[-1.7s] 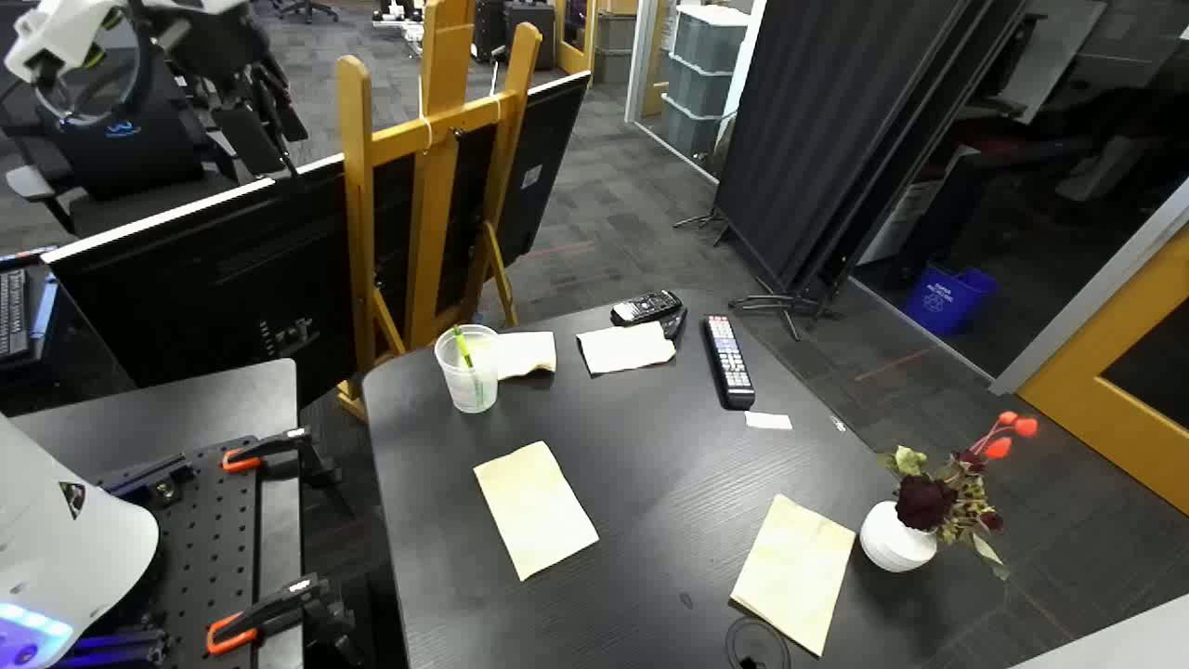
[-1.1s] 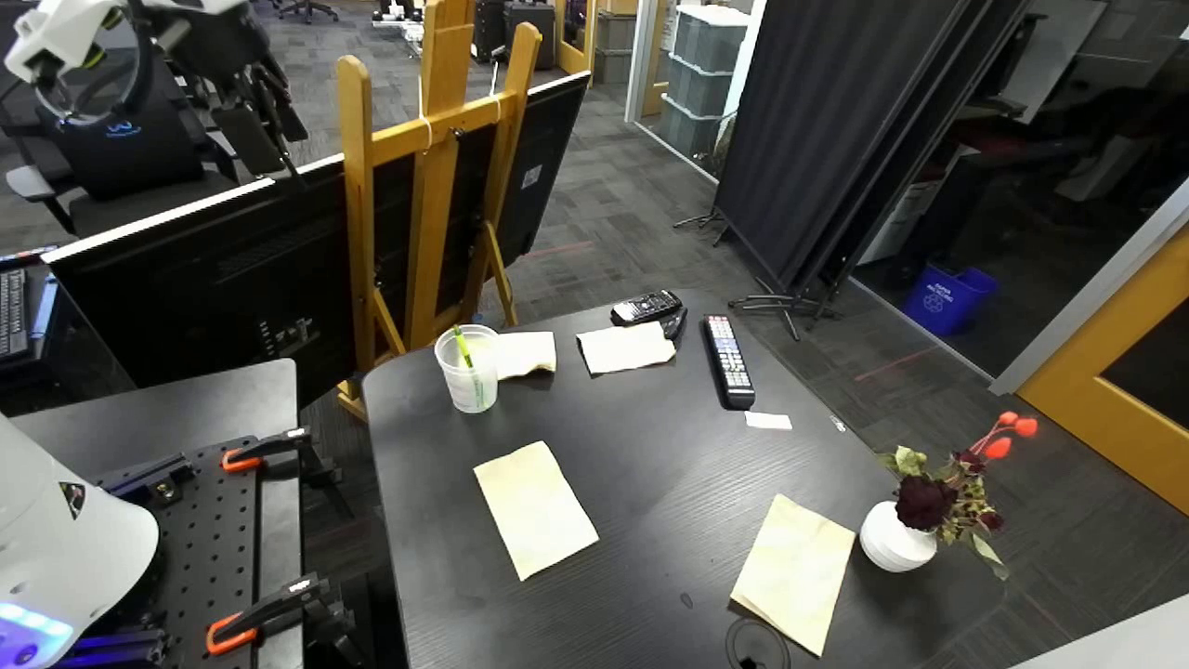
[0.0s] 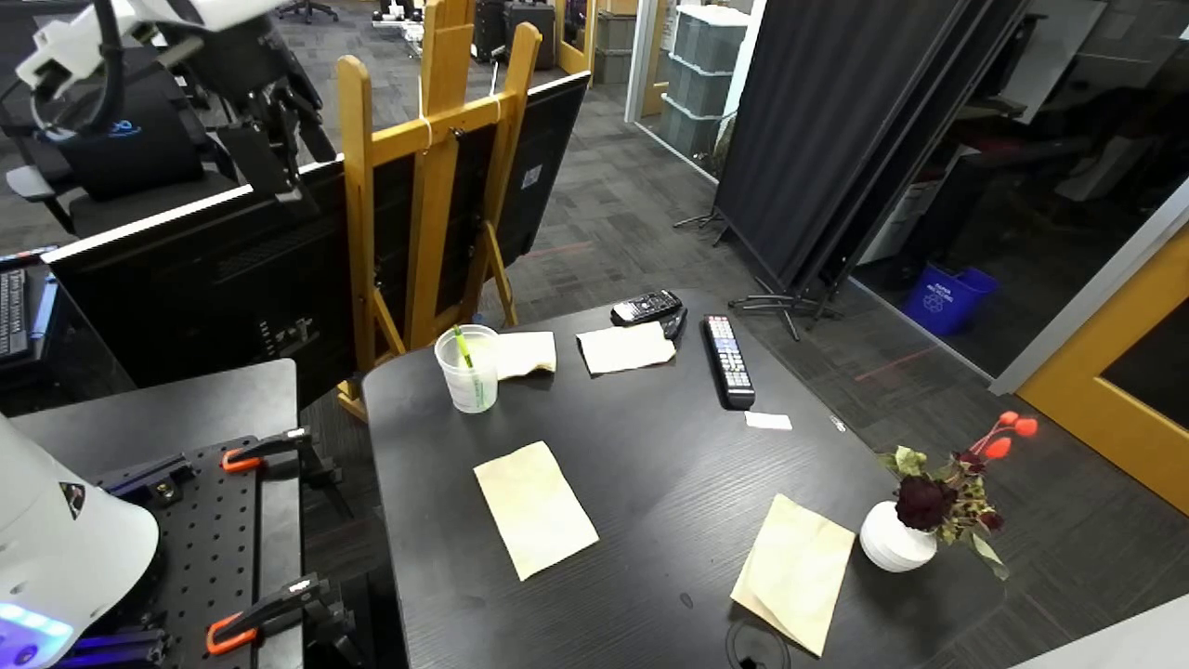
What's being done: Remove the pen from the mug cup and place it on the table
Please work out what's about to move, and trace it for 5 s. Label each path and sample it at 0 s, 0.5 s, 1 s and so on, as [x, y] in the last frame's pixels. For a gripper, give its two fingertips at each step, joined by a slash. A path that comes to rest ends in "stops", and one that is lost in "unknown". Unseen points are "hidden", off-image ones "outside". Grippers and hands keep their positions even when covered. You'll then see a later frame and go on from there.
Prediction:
gripper: [315, 211]/[329, 160] [322, 268]/[366, 220] [332, 294]/[393, 253] [345, 301]/[406, 262] [363, 319]/[431, 289] [397, 333]/[462, 309] [404, 331]/[466, 306] [412, 338]/[471, 311] [439, 341]/[484, 319] [459, 342]/[491, 326] [465, 342]/[491, 330]

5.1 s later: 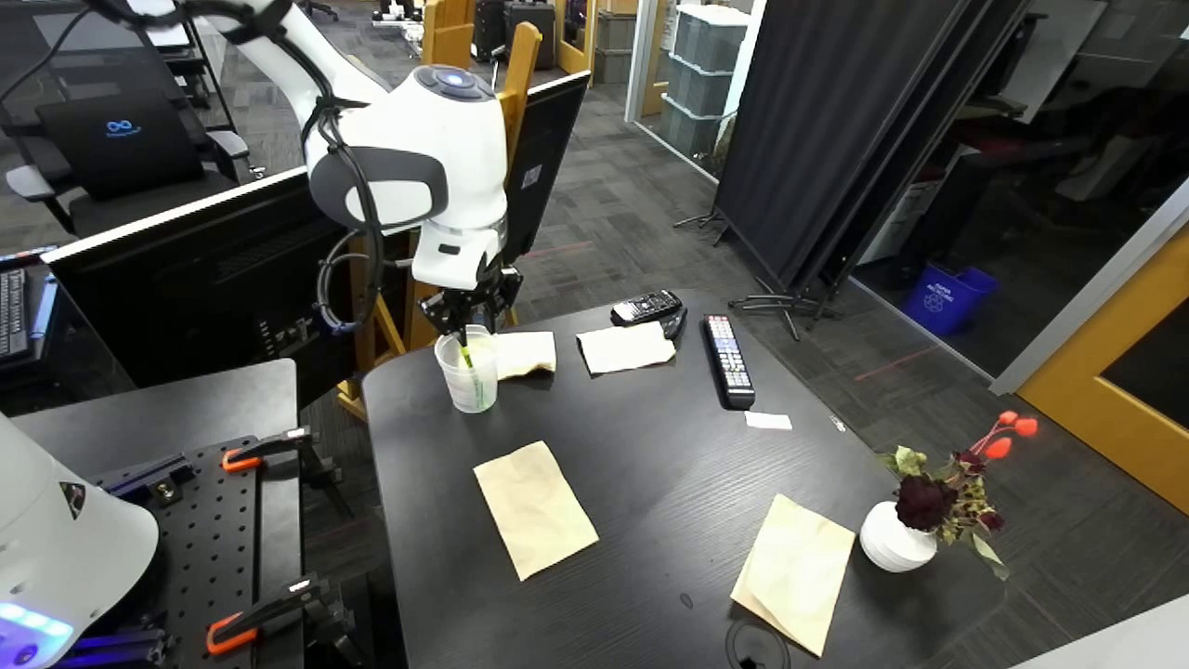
gripper: [465, 342]/[491, 330] [465, 334]/[488, 322] [462, 325]/[481, 315] [451, 326]/[469, 317] [439, 340]/[459, 329] [441, 349]/[461, 339] [446, 355]/[466, 345] [461, 368]/[481, 358] [463, 367]/[484, 358] [457, 359]/[477, 351] [468, 355]/[475, 352]

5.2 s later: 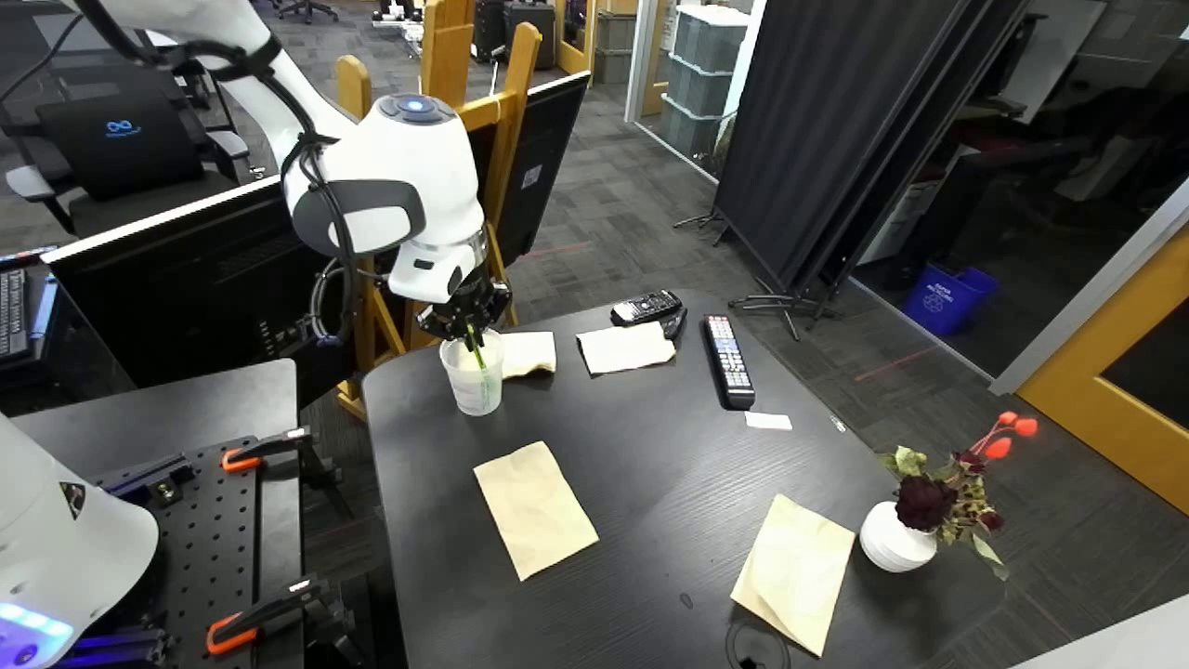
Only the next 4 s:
green pen: [479, 362] [495, 312] [510, 293] [537, 340] [586, 410] [647, 463] [672, 492] [656, 505] [661, 500]
gripper: [472, 347]/[479, 344] [487, 300]/[494, 297] [493, 258]/[500, 254] [520, 309]/[528, 304] [563, 401]/[571, 395] [631, 445]/[638, 439] [653, 466]/[659, 460] [650, 479]/[663, 467] [639, 486]/[678, 450]

